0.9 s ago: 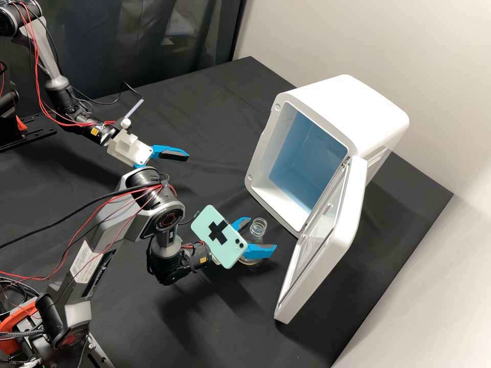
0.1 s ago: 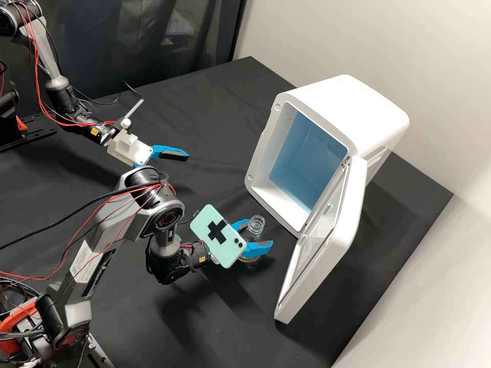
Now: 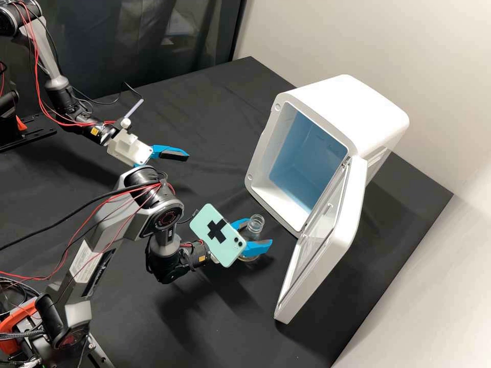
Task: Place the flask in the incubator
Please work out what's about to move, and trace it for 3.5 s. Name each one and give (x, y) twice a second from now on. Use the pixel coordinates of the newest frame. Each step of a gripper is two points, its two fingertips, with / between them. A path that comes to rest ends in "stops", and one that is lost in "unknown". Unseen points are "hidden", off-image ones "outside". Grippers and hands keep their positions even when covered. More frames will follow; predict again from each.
clear glass flask: (251, 241) (263, 221) (267, 203) (275, 184) (281, 165) (284, 161) (286, 170) (288, 185)
right gripper: (253, 219)/(272, 241) (265, 198)/(285, 221) (268, 180)/(289, 203) (277, 163)/(298, 184) (283, 148)/(303, 166) (286, 147)/(306, 164) (289, 157)/(308, 173) (291, 171)/(310, 187)

